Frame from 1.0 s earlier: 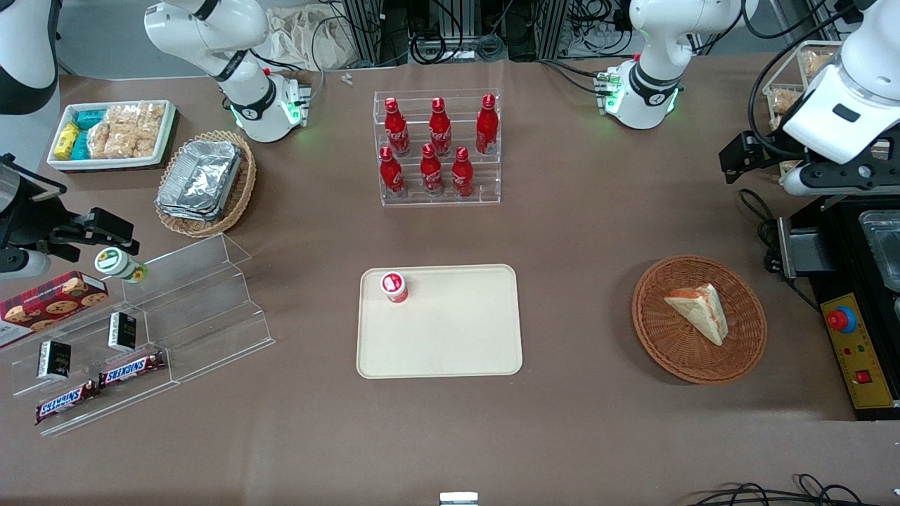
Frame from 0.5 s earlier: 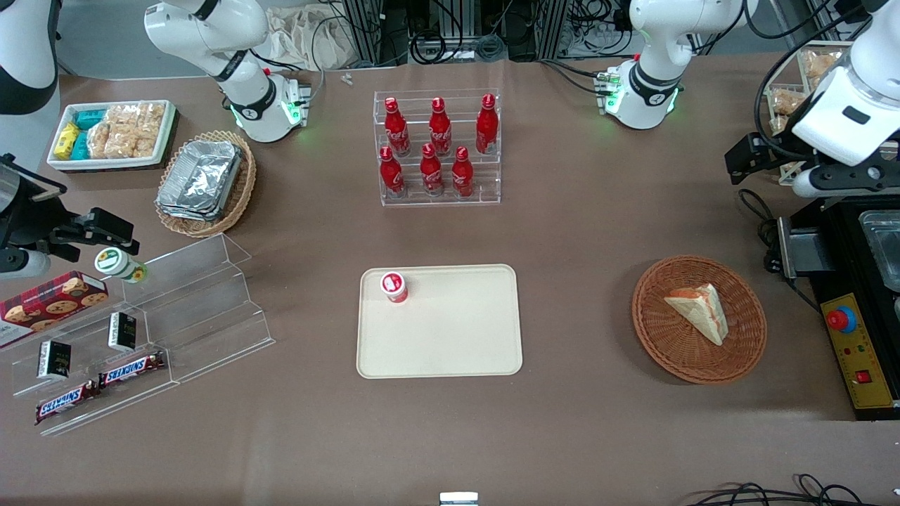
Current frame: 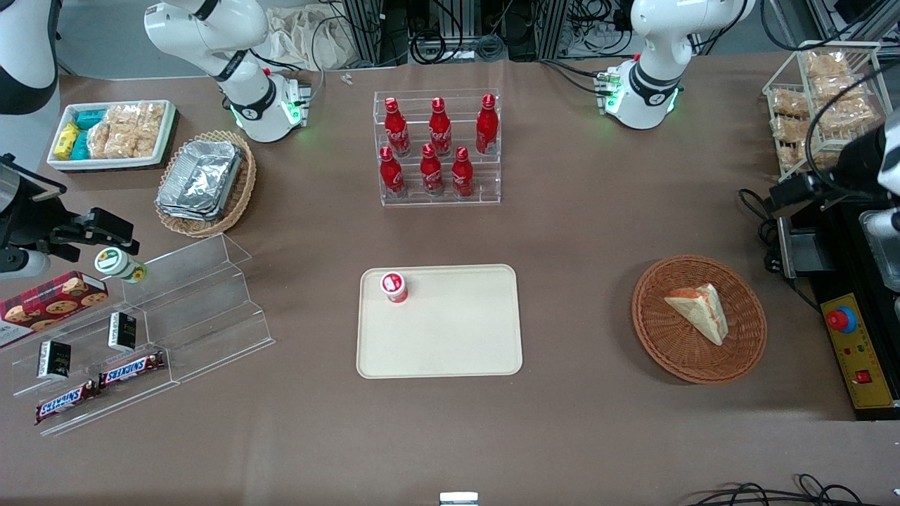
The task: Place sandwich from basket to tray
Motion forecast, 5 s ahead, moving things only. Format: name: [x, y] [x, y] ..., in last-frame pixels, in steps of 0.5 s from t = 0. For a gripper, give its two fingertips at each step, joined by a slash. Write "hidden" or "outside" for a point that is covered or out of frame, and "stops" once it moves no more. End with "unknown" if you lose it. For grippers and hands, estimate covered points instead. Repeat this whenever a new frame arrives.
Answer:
triangular sandwich: [700, 311] [700, 311] [700, 311] [700, 311] [705, 304] [671, 293] [588, 298] [504, 303] [494, 306] stops
gripper: [767, 209]/[820, 199] [736, 273]/[772, 251] [710, 317]/[732, 285] [690, 318]/[708, 289] [700, 311]/[708, 299] [667, 274]/[674, 268] [540, 268]/[548, 266] [489, 281]/[497, 280] [494, 295]/[502, 294] [482, 302]/[516, 299] [495, 294]/[538, 282]

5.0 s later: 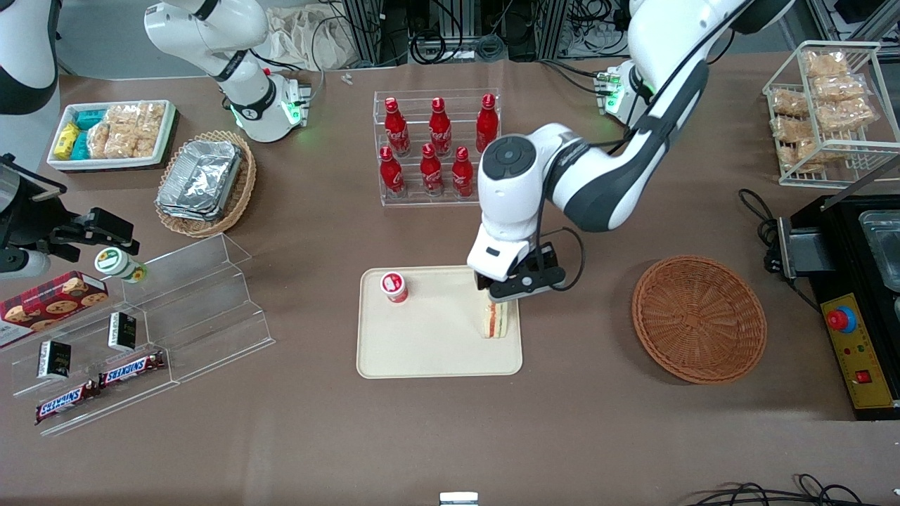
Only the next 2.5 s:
gripper: [493, 295]/[536, 283] [520, 301]/[563, 283] [561, 287]/[608, 270] [650, 236]/[706, 230] [769, 197]/[830, 197] [766, 182]/[827, 183]

